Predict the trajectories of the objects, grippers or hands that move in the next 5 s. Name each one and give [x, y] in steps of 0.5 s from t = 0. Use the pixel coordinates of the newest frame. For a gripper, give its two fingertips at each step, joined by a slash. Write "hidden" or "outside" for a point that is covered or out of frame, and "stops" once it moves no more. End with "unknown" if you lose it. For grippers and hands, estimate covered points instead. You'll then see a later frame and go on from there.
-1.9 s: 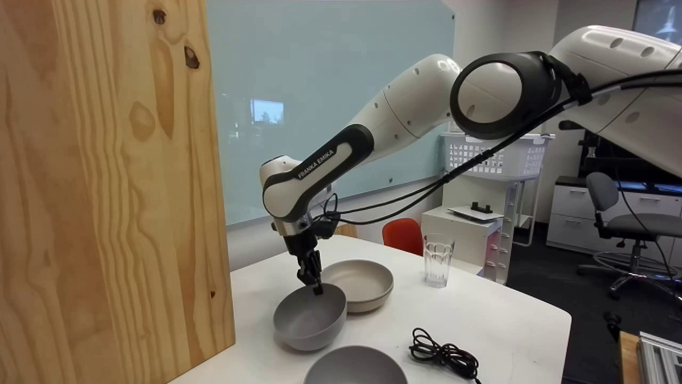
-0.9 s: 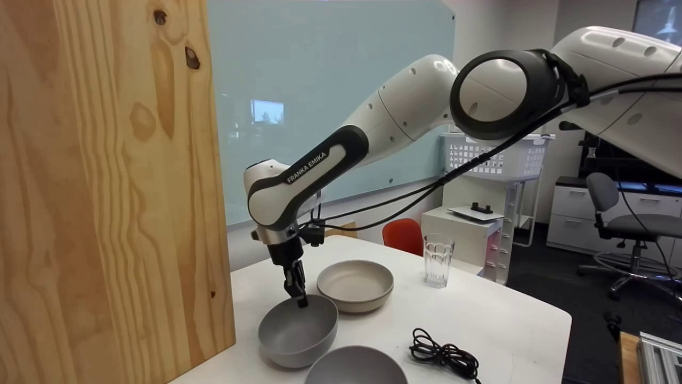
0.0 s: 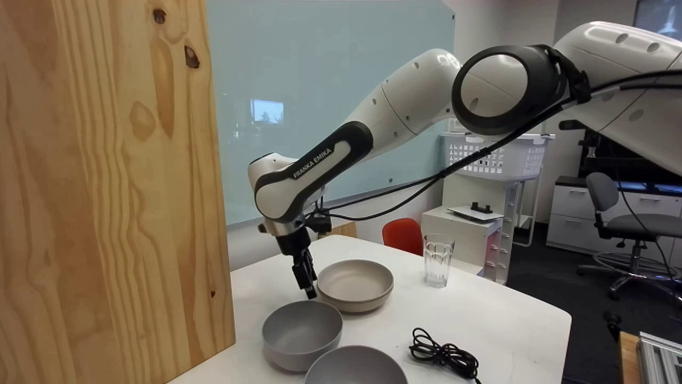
gripper: [313, 281]/[313, 297] [335, 256]/[334, 265] [334, 254]/[334, 254] [327, 253]/[327, 253] [335, 246]/[335, 247] [322, 259]/[322, 259] [334, 263]/[334, 263] [337, 271]/[337, 271] [338, 273]/[338, 273] [329, 272]/[329, 272] [345, 277]/[344, 277]

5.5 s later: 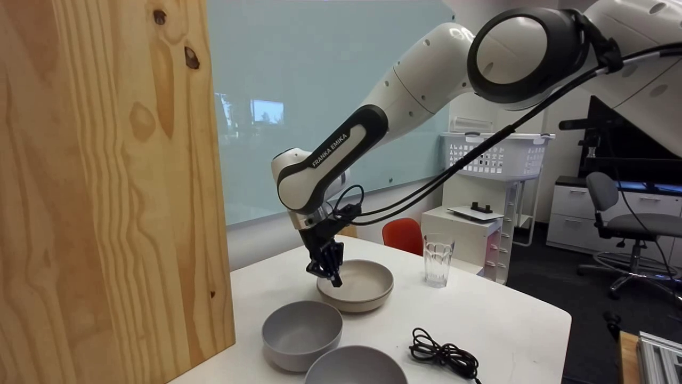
gripper: [338, 284]/[338, 284] [337, 293]/[336, 293] [338, 297]/[338, 298] [340, 296]/[340, 297] [344, 296]/[344, 296] [346, 296]/[346, 296] [341, 284]/[340, 284] [356, 253]/[346, 260] [370, 246]/[349, 255] [378, 250]/[357, 257] [388, 254]/[367, 259]

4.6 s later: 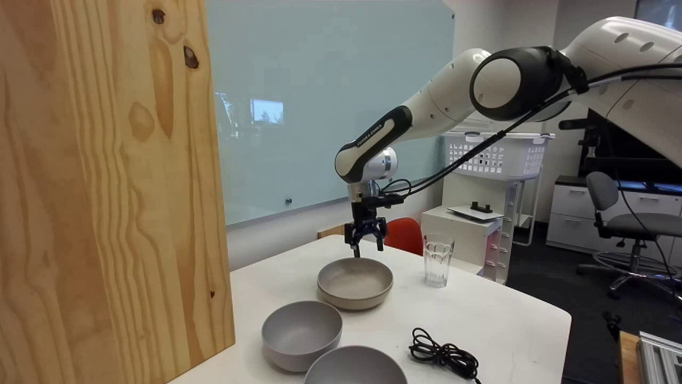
gripper: [380, 251]/[359, 258] [389, 254]/[368, 260] [388, 259]/[373, 263] [383, 264]/[375, 266] [388, 261]/[371, 266] [383, 262]/[365, 266] [386, 260]/[369, 264] [386, 253]/[369, 257] [392, 253]/[375, 257] [393, 263]/[380, 266] [389, 269]/[386, 270]

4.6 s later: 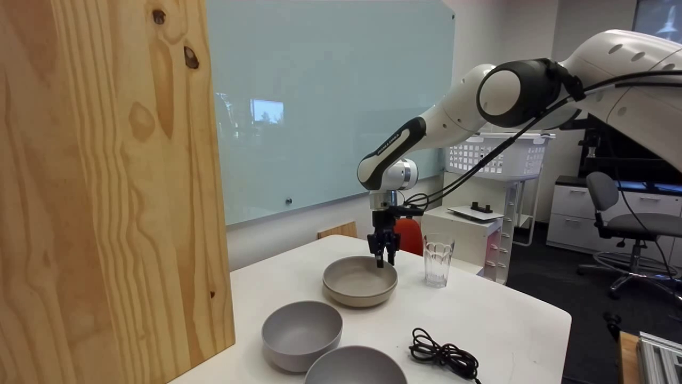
shallow beige bowl: [360, 279] [361, 282] [361, 284] [354, 280] [347, 276] [357, 264] [367, 252] [379, 243] [383, 246] [388, 249] [389, 253]
gripper: [392, 265]/[382, 268] [388, 270]/[386, 270] [388, 270]/[387, 270] [381, 266]/[380, 266] [373, 256]/[372, 257] [371, 235]/[370, 236] [388, 228]/[387, 229] [408, 234]/[407, 234] [412, 239]/[411, 239] [420, 241]/[419, 241] [423, 246]/[422, 245]

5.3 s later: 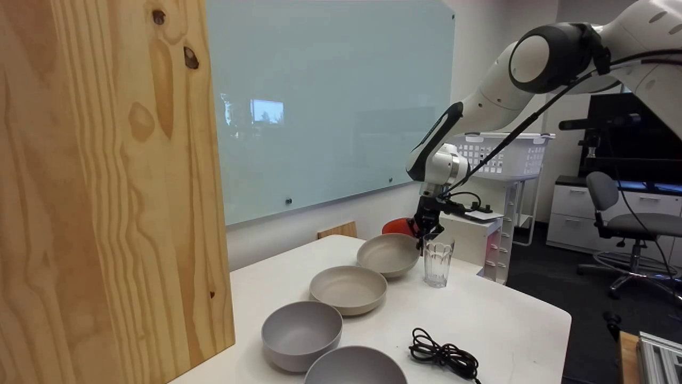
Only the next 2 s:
gripper: [421, 250]/[420, 249] [418, 249]/[407, 247] [414, 236]/[390, 233] [385, 210]/[360, 212] [361, 213]/[336, 222]

